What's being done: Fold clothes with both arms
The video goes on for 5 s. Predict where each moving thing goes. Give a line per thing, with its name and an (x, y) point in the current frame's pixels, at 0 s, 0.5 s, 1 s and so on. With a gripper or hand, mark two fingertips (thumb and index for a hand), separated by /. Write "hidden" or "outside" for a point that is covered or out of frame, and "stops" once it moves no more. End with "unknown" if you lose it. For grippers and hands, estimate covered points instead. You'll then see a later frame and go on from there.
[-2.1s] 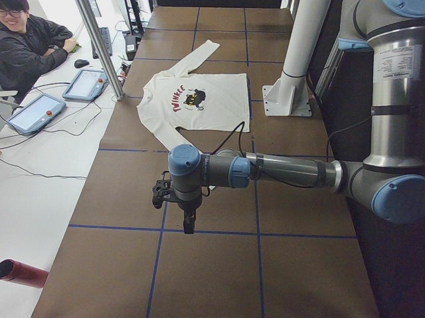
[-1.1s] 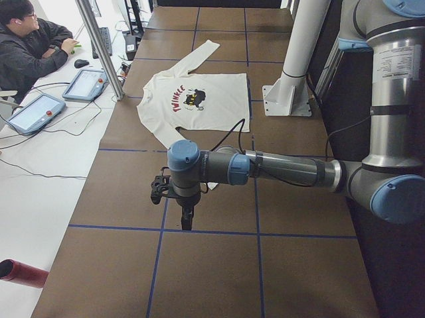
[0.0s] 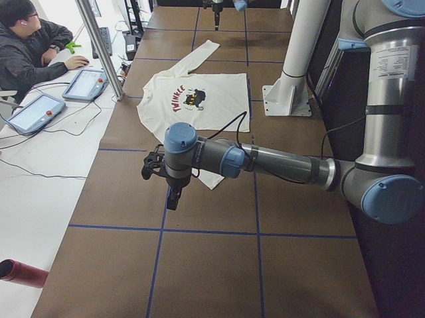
hand on the right: (50, 58)/(44, 64) (50, 58)/(44, 65) (50, 58)/(44, 65) (50, 57)/(43, 64) (49, 55)/(42, 61) (49, 53)/(41, 58) (68, 40)/(67, 43) (85, 30)/(89, 30) (86, 34)/(90, 36) (82, 37)/(87, 38) (75, 41)/(79, 41)
robot's left gripper: (174, 207)/(181, 185) (171, 212)/(179, 190) (170, 212)/(179, 190) (170, 212)/(178, 190) (170, 212)/(178, 190) (170, 212)/(178, 190) (168, 211)/(176, 189) (167, 213)/(175, 191) (165, 215)/(174, 193) (166, 216)/(174, 194) (164, 220)/(173, 198)
robot's right gripper: (217, 31)/(217, 25) (214, 43)/(213, 36) (213, 46)/(213, 39) (213, 47)/(213, 41) (213, 45)/(213, 45) (206, 42)/(206, 41) (186, 43)/(186, 43) (169, 51)/(169, 51) (181, 73)/(180, 73) (188, 88)/(188, 88) (192, 98)/(192, 97)

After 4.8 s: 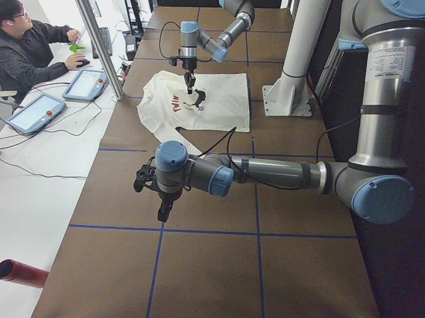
hand on the left: (81, 56)/(86, 58) (71, 49)/(76, 52) (67, 46)/(72, 51) stops
hand on the right: (77, 37)/(81, 36) (71, 48)/(76, 50) (69, 52)/(74, 55) (70, 52)/(74, 56) (69, 53)/(72, 57) (68, 55)/(68, 60) (67, 57)/(65, 63) stops
robot's left gripper: (165, 218)/(174, 196) (161, 223)/(170, 201) (160, 222)/(169, 200) (164, 205)/(169, 184) (196, 189)/(193, 171) (218, 183)/(211, 167) (220, 186)/(213, 171) (222, 188)/(215, 175) (220, 186)/(217, 177) (218, 178)/(218, 177) (210, 158)/(210, 158)
robot's right gripper: (191, 95)/(190, 95) (195, 102)/(194, 102) (201, 111)/(198, 107) (191, 96)/(190, 88) (183, 63)/(183, 56) (181, 49)/(180, 42) (181, 47)/(181, 40) (181, 47)/(181, 40) (181, 46)/(180, 40) (181, 46)/(181, 39) (186, 40)/(186, 34)

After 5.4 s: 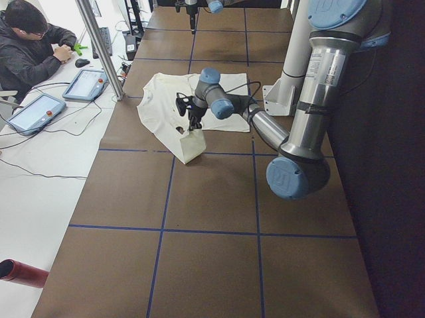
hand on the left: (67, 46)/(72, 51) (63, 41)/(69, 46) (55, 33)/(61, 36) (46, 25)/(52, 26) (46, 26)/(54, 27) (57, 38)/(63, 42) (64, 46)/(70, 50) stops
robot's left gripper: (189, 128)/(189, 128) (172, 83)/(172, 83) (187, 60)/(187, 60) (201, 67)/(201, 67) (209, 70)/(209, 69) (210, 73)/(210, 63) (208, 83)/(208, 72) (208, 100)/(210, 88) (214, 111)/(217, 98) stops
robot's right gripper: (195, 34)/(195, 28) (200, 32)/(200, 26) (200, 32)/(201, 26) (200, 32)/(201, 26) (200, 32)/(201, 27) (200, 33)/(200, 27) (202, 36)/(203, 31) (212, 52)/(213, 46) (230, 68)/(231, 62) (241, 76)/(243, 69) (244, 79)/(245, 73)

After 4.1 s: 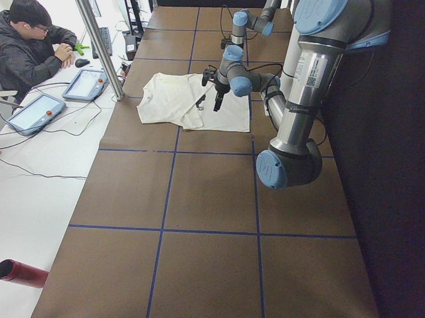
robot's left gripper: (215, 111)/(218, 98) (215, 110)/(218, 97) (214, 110)/(217, 97) (214, 110)/(216, 97) (213, 111)/(216, 98) (223, 119)/(222, 106) (247, 127)/(243, 114) (247, 134)/(243, 124) (246, 133)/(244, 128) (246, 129)/(246, 128) (250, 118)/(250, 118)
robot's right gripper: (234, 71)/(236, 65) (243, 77)/(244, 70) (244, 79)/(245, 74) (241, 77)/(242, 75) (241, 75)/(241, 75) (242, 73)/(242, 73) (240, 71)/(240, 71) (238, 69)/(238, 69) (238, 69)/(238, 69) (238, 69)/(238, 69) (242, 63)/(242, 63)

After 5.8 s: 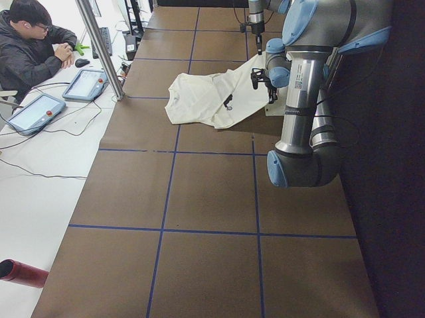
cream long-sleeve shirt: (216, 95) (211, 97) (205, 98) (199, 98) (196, 98) stops
robot's left gripper: (271, 103)/(271, 103) (255, 99)/(255, 99) (225, 99)/(225, 99) (199, 106)/(199, 106) (182, 119)/(182, 119) (175, 120)/(175, 120) (175, 120)/(175, 119) (173, 123)/(173, 115) (175, 124)/(175, 111) stops
robot's right gripper: (260, 55)/(260, 55) (241, 53)/(241, 53) (211, 53)/(211, 53) (190, 56)/(190, 56) (180, 64)/(180, 64) (177, 66)/(177, 66) (177, 66)/(177, 66) (177, 68)/(178, 63) (192, 68)/(193, 62) (210, 70)/(209, 65) (213, 73)/(213, 70)

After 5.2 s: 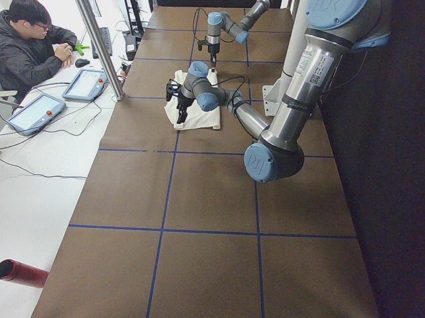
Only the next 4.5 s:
cream long-sleeve shirt: (194, 99) (207, 93) (221, 86) (223, 85) (223, 85) (223, 85) (223, 85) (217, 87) (209, 91) (200, 95)
robot's left gripper: (178, 123)/(178, 110) (179, 120)/(179, 107) (182, 119)/(182, 105) (197, 115)/(197, 101) (224, 116)/(220, 103) (229, 115)/(225, 105) (227, 115)/(223, 107) (222, 111)/(221, 110) (206, 110)/(205, 109) (172, 112)/(172, 111)
robot's right gripper: (214, 73)/(213, 71) (226, 70)/(226, 70) (253, 65)/(253, 65) (256, 63)/(254, 60) (239, 57)/(236, 54) (235, 57)/(232, 54) stops

